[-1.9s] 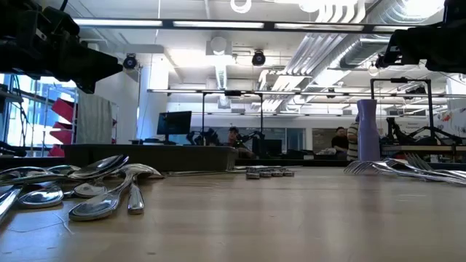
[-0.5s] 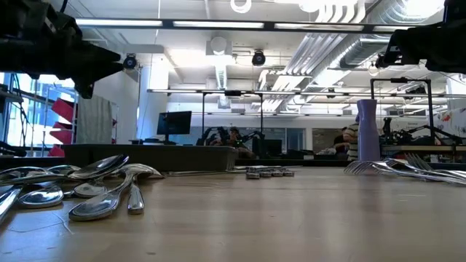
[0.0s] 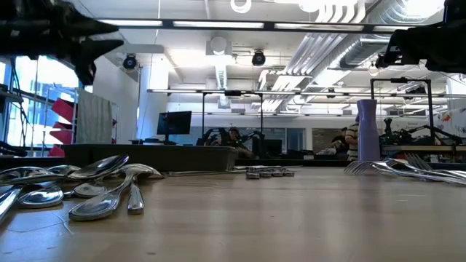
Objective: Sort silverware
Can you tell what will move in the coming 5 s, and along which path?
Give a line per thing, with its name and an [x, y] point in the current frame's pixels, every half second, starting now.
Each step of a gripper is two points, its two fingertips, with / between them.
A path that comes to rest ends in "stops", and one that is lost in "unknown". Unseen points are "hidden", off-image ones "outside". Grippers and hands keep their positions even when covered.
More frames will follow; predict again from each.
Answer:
large silver spoon: [55, 174] [55, 174] [55, 174] [55, 174] [55, 174] [58, 174] [54, 148] [111, 99] [177, 96] hidden hidden
silver spoon: [12, 191] [12, 191] [12, 191] [12, 191] [12, 191] [13, 190] [6, 185] [2, 183] stops
robot's left gripper: [125, 42]/[121, 32] [149, 70]/[149, 61] [115, 126]/[128, 115] [43, 114]/[72, 98] outside outside outside [108, 76]/[108, 76] [183, 105]/[183, 105] [185, 138]/[185, 138] [184, 154]/[183, 154]
robot's right gripper: [406, 34]/[396, 36] [410, 12]/[400, 16] [412, 8]/[400, 14] [409, 19]/[399, 22] [402, 23]/[393, 25] [402, 23]/[393, 26] [402, 23]/[393, 26] [402, 23]/[393, 26] [402, 28]/[392, 31] [401, 34]/[392, 36] [401, 36]/[392, 40]

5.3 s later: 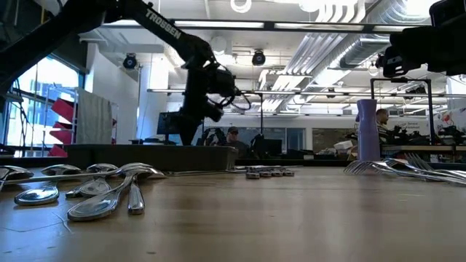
silver fork: [83, 175] [83, 175] [83, 175] [84, 176] [90, 175] [122, 116] [165, 95] [190, 106] [197, 100] [196, 125] [195, 179]
wide-handled silver spoon: [99, 180] [99, 180] [99, 180] [102, 180] [116, 180] [118, 180] stops
slim-handled silver spoon: [93, 181] [93, 181] [93, 181] [96, 181] [108, 180] stops
wide-handled silver spoon: [115, 192] [115, 192] [115, 192] [119, 192] [139, 192] [149, 191] stops
slim-handled silver spoon: [135, 188] [135, 188] [135, 188] [137, 189] [150, 189] [157, 188] stops
robot's left gripper: [188, 144]/[185, 146] [189, 96]/[194, 94] [120, 96]/[129, 95] [81, 155]/[89, 157] [81, 185]/[87, 186] [121, 118]/[121, 118] [178, 98]/[178, 98] [181, 117]/[181, 117] [195, 92]/[195, 92] [221, 125]/[221, 125] [199, 169]/[204, 165]

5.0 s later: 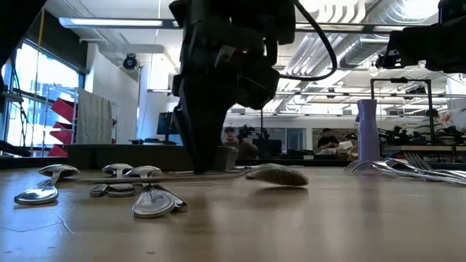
silver spoon: hidden hidden hidden hidden hidden hidden hidden hidden hidden [35, 124] [89, 127]
wide-handled silver spoon: [48, 185] [48, 185] [48, 185] [48, 185] [48, 185] [48, 185] [48, 185] [48, 185] [48, 185] [70, 181] [85, 179]
robot's left gripper: [199, 169]/[204, 165] [223, 159]/[226, 152] [89, 136]/[94, 136] outside/[31, 57] outside outside outside outside outside outside [123, 89]/[123, 89]
robot's right gripper: [402, 34]/[392, 37] [401, 34]/[392, 37] [402, 34]/[392, 37] [402, 28]/[392, 31] [403, 15]/[394, 17] [403, 16]/[394, 18] [403, 16]/[394, 19] stops

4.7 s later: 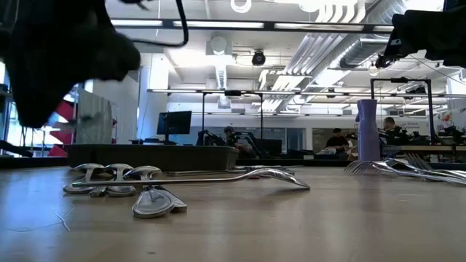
silver spoon: [35, 124] [125, 129] [178, 132] hidden hidden hidden hidden hidden hidden hidden hidden
wide-handled silver spoon: [85, 179] [85, 179] [85, 179] [85, 179] [85, 179] [85, 179] [85, 179] [85, 179] [78, 178] [81, 166] [76, 171]
slim-handled silver spoon: [157, 188] [157, 188] [157, 188] [157, 188] [157, 188] [157, 188] [157, 188] [157, 188] [161, 188] [164, 188] [168, 189]
dark cutlery tray: [151, 158] [151, 158] [153, 158] [158, 158] [163, 158] stops
robot's left gripper: [33, 130]/[33, 130] [169, 111]/[169, 111] [187, 146]/[187, 146] [200, 148]/[198, 149] [198, 138]/[197, 137] [169, 121]/[171, 120] [96, 132]/[110, 129] [78, 154]/[100, 152] [80, 185]/[100, 188] [115, 164]/[116, 164] [100, 175]/[102, 176]
robot's right gripper: [404, 17]/[394, 20] [403, 22]/[393, 25] [402, 36]/[392, 39] [402, 36]/[392, 39] [402, 36]/[392, 39] [402, 36]/[392, 39] [402, 34]/[392, 37] stops

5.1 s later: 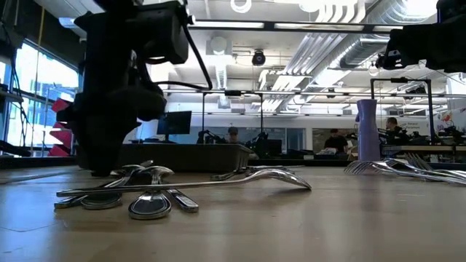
silver fork: [189, 185] [189, 185] [189, 185] [189, 185] [189, 185] [189, 185] [189, 185] [186, 183] [182, 186] [178, 191] [178, 191]
wide-handled silver spoon: [74, 172] [74, 172] [162, 102] [198, 130] hidden hidden hidden hidden hidden hidden hidden
wide-handled silver spoon: [116, 187] [116, 187] [116, 187] [116, 187] [116, 187] [116, 187] [116, 187] [114, 189] [94, 186] [62, 182] [62, 182]
slim-handled silver spoon: [103, 187] [103, 187] [103, 187] [103, 187] [103, 187] [103, 187] [103, 187] [100, 188] [85, 186] [64, 181] [64, 181]
wide-handled silver spoon: [153, 193] [153, 193] [153, 193] [153, 193] [153, 193] [153, 193] [153, 193] [141, 192] [131, 200] [122, 213] [122, 213]
slim-handled silver spoon: [169, 189] [169, 189] [169, 189] [169, 189] [169, 189] [169, 189] [169, 189] [165, 191] [159, 197] [151, 205] [151, 205]
robot's left gripper: [98, 175]/[103, 175] [88, 176]/[89, 176] [160, 95]/[160, 95] [204, 132]/[204, 132] [203, 159]/[203, 159] [196, 121]/[199, 122] [135, 127]/[147, 125] [128, 169]/[155, 167] [123, 178]/[129, 178] [152, 156]/[152, 156] [150, 153]/[153, 148]
robot's right gripper: [402, 31]/[392, 34] [402, 31]/[392, 34] [402, 31]/[392, 34] [402, 32]/[392, 34] [389, 44]/[381, 46] [389, 44]/[381, 46] [389, 44]/[381, 46] [389, 39]/[381, 42] stops

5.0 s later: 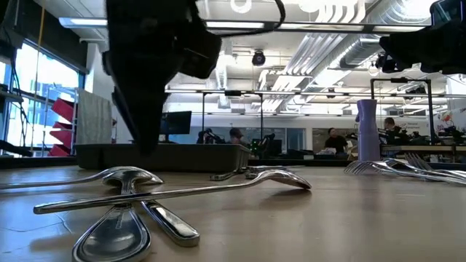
wide-handled silver spoon: [62, 182] [58, 183] [79, 177] [90, 153] [101, 164] [92, 172] [89, 172] [88, 167] [91, 150] [170, 125] hidden
slim-handled silver spoon: [64, 181] [60, 182] [80, 176] [90, 152] [101, 165] [87, 172] stops
wide-handled silver spoon: [122, 213] [145, 208] [151, 212] stops
slim-handled silver spoon: [151, 205] [166, 202] [208, 201] [216, 201] stops
robot's left gripper: [150, 153]/[153, 148] [124, 175]/[118, 183] [117, 187]/[116, 189] [115, 161]/[115, 161] [128, 185]/[128, 185] [115, 167]/[115, 168] [103, 164]/[106, 168] [93, 176]/[93, 176] [95, 152]/[95, 152] [173, 121]/[173, 121] [193, 145]/[193, 145]

